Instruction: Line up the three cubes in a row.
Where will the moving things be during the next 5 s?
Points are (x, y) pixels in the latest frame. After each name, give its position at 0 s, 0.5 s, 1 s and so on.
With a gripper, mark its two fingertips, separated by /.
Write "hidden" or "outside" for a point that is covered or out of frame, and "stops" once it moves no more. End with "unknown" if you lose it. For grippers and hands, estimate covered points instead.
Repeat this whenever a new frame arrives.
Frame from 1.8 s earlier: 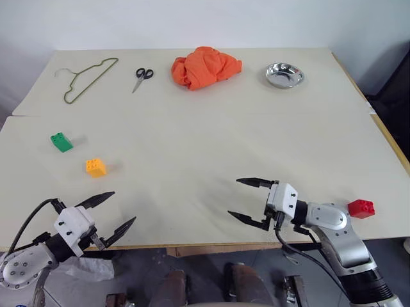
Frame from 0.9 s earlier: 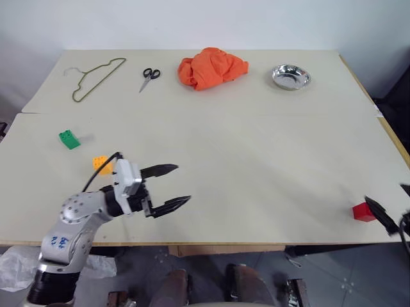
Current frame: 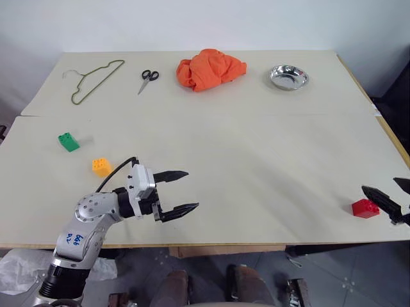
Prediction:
red cube: (366, 209) (366, 209) (366, 209) (365, 209) (304, 193) (236, 176) (230, 176) stops
green cube: (69, 142) (68, 143) (68, 143) (67, 143) (62, 144) (56, 145) (54, 145) (53, 145) (59, 143) (62, 141) (59, 142)
yellow cube: (102, 168) (102, 168) (101, 168) (101, 168) (96, 169) (92, 170) (91, 170) (89, 171) (95, 169) (97, 167) (94, 168)
left gripper: (189, 173)/(199, 203) (191, 175)/(201, 205) (190, 175)/(199, 204) (188, 174)/(198, 203) (176, 177)/(188, 205) (159, 182)/(174, 208) (148, 184)/(164, 209) (114, 187)/(136, 207) (23, 224)/(48, 226) (0, 198)/(21, 194) (11, 151)/(42, 145)
right gripper: (393, 178)/(362, 186) (409, 221)/(393, 234) (389, 211)/(368, 219) (370, 201)/(343, 204) (300, 186)/(291, 195) (232, 168)/(229, 184) (223, 168)/(223, 186) (224, 156)/(226, 183) (246, 149)/(244, 183) (263, 155)/(259, 190) (250, 148)/(246, 184)

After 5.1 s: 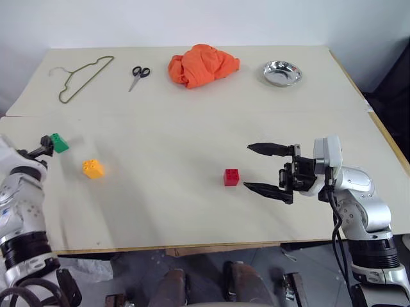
red cube: (231, 177) (231, 177) (231, 177) (236, 177) (238, 177) (240, 177) (236, 175) (239, 177) stops
green cube: (58, 143) (58, 143) (45, 133) (121, 150) (199, 169) (204, 174) stops
yellow cube: (93, 169) (92, 169) (92, 168) (100, 166) (101, 164) (104, 164) (99, 165) (103, 164) stops
left gripper: (14, 142)/(47, 136) (43, 132)/(73, 129) (36, 127)/(51, 124) (120, 140)/(127, 148) (204, 160)/(206, 172) (209, 164)/(211, 177) (154, 133)/(165, 157) (43, 171)/(71, 178) (51, 201)/(82, 198) (76, 170)/(104, 164) (93, 168)/(111, 165)
right gripper: (247, 146)/(243, 183) (242, 147)/(238, 183) (242, 146)/(237, 182) (259, 153)/(253, 188) (275, 170)/(268, 203) (275, 172)/(267, 205) (261, 167)/(255, 201) (238, 164)/(237, 204) (237, 163)/(236, 203) (236, 164)/(234, 204) (235, 165)/(232, 204)

